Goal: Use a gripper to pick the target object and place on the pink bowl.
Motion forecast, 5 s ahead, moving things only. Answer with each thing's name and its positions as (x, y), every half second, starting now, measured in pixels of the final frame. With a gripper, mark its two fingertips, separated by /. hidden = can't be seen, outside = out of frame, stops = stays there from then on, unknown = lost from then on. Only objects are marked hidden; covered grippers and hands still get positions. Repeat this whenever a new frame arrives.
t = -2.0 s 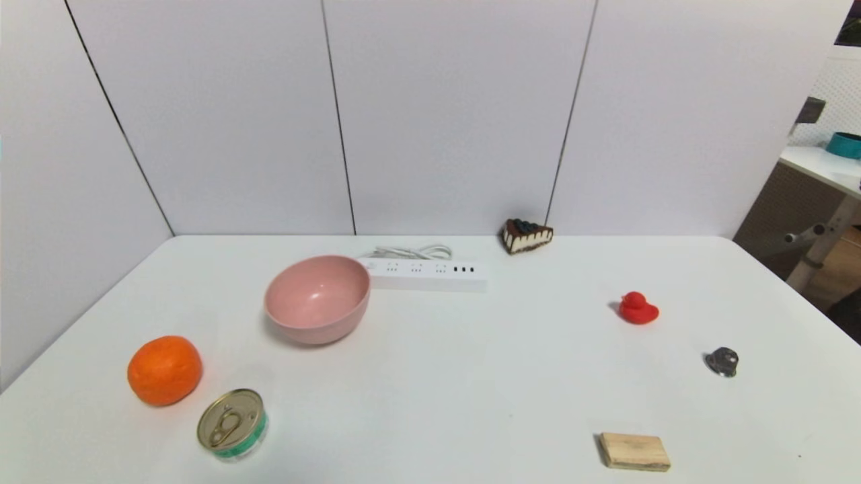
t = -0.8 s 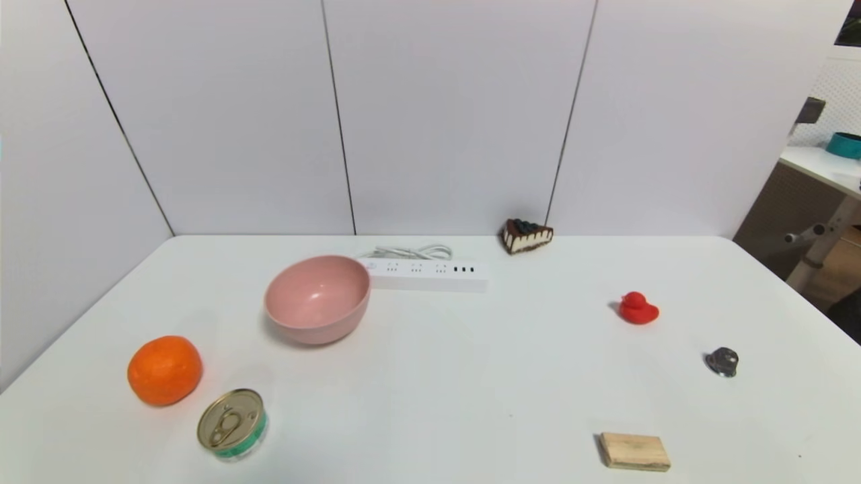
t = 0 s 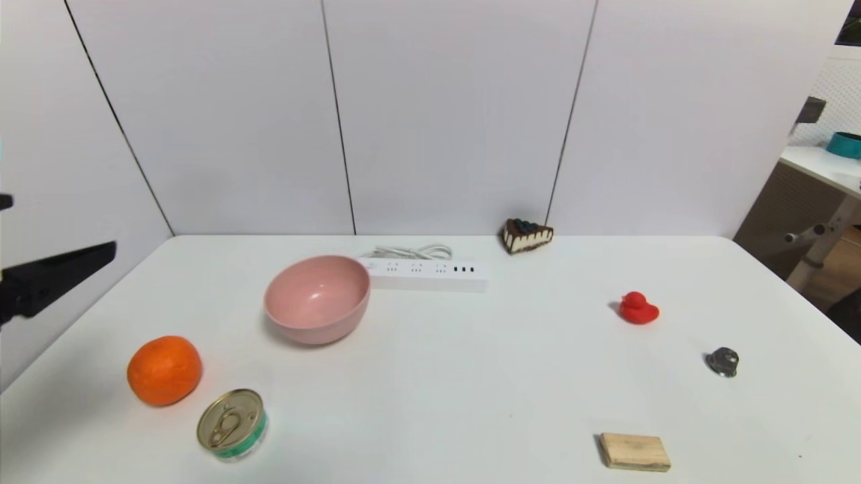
robot's left gripper: (7, 192)/(111, 239) (248, 169)/(300, 213) (378, 181)/(409, 216) (421, 192)/(447, 223) (430, 210)/(454, 237) (421, 224)/(446, 248) (420, 233)/(444, 256) (419, 244)/(443, 266) (417, 250)/(439, 275) (418, 254)/(440, 280) (419, 256)/(441, 282)

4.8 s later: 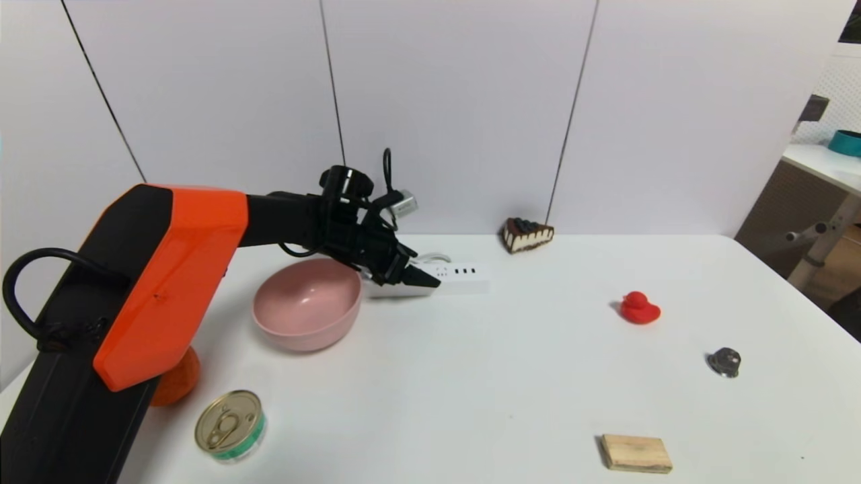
white power strip: (424, 277) (425, 279) (425, 280) (424, 280) (422, 278) (423, 273) (424, 258) (423, 222) (377, 207) (342, 234) (309, 267)
robot's left gripper: (418, 255)/(440, 280) (421, 257)/(442, 284) (421, 264)/(441, 292) (416, 262)/(437, 292) (417, 263)/(436, 290) (419, 263)/(433, 282) (421, 243)/(434, 263) (420, 207)/(435, 228) (378, 185)/(392, 209) (319, 208)/(320, 241) (307, 251)/(298, 285)

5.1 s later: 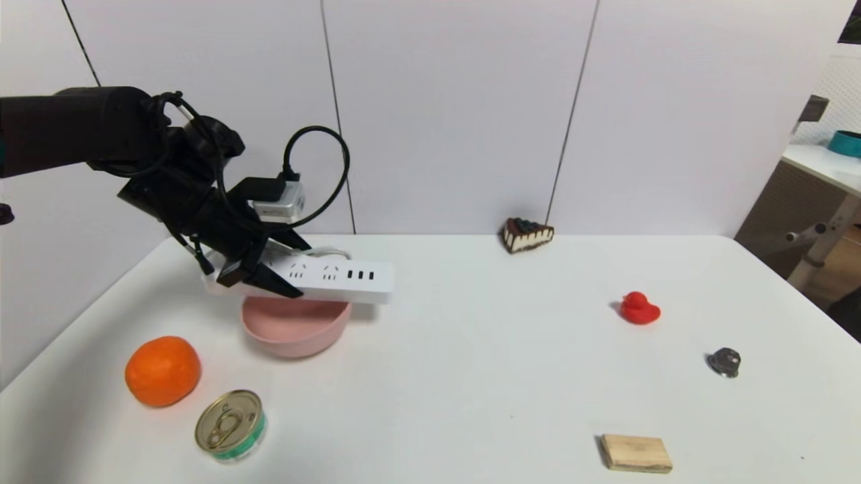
robot's left gripper: (311, 256)/(301, 290) (316, 262)/(306, 295) (313, 257)/(303, 290) (308, 252)/(297, 290) (305, 240)/(290, 291) (238, 200)/(223, 275) (54, 209)/(69, 331) outside outside outside outside

